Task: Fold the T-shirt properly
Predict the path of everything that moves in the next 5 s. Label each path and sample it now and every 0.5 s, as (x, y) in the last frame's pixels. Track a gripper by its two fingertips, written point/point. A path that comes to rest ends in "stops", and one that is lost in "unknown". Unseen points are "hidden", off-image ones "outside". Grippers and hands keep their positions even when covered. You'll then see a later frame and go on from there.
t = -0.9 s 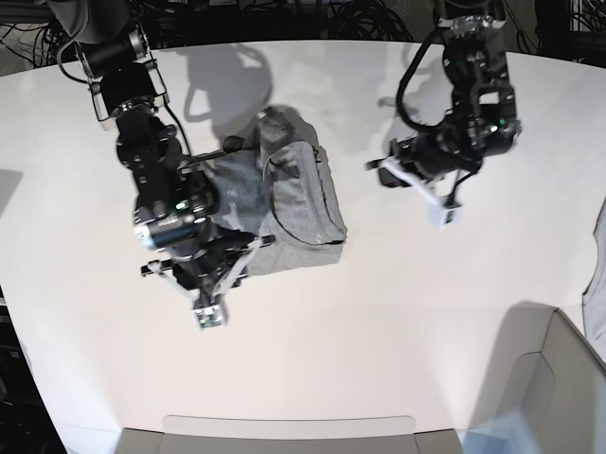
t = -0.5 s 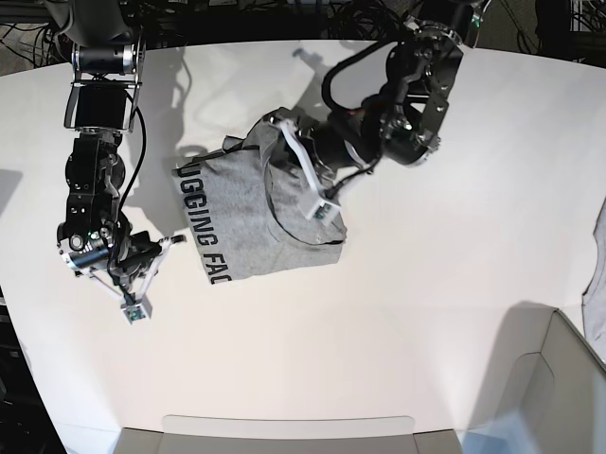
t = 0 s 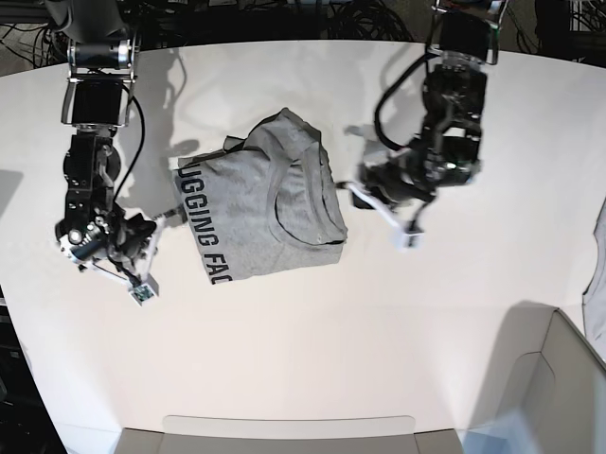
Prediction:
grey T-shirt with black lettering: (263, 205) (263, 205) (270, 216) (280, 231) (295, 247) (327, 261) (335, 264) (336, 270) (413, 263) (449, 238) (454, 233)
robot's left gripper: (345, 190)/(345, 190) (257, 139)/(257, 138) (294, 172)/(294, 172) (337, 247)/(337, 247) (251, 167)/(250, 167) (324, 201)/(323, 201) (329, 285)/(328, 285) (340, 247)/(340, 247) (425, 227)/(424, 227) (460, 239)/(460, 239) (507, 197)/(507, 197)
robot's right gripper: (148, 250)/(147, 251) (195, 289)/(195, 289) (188, 230)/(188, 230) (163, 211)/(162, 212) (80, 199)/(79, 199) (79, 196)/(78, 197) (81, 186)/(80, 186) (83, 175)/(81, 175) (83, 181)/(82, 182) (99, 212)/(97, 212) (123, 173)/(122, 173)

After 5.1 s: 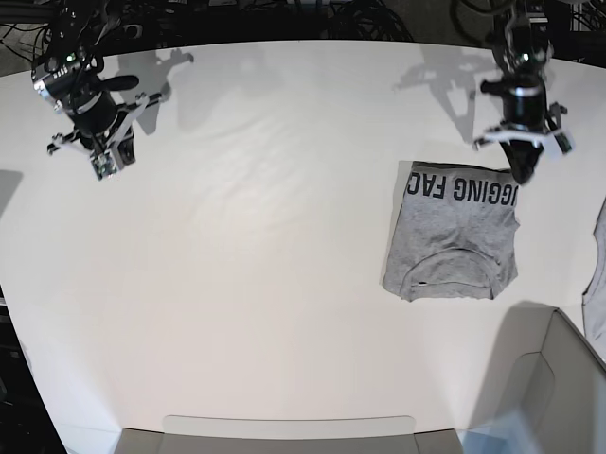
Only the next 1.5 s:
robot's left gripper: (504, 168)/(503, 168) (515, 57)/(514, 57) outside outside
robot's right gripper: (127, 157)/(126, 157) (162, 73)/(160, 73) (187, 2)/(186, 2) (203, 11)/(202, 11)

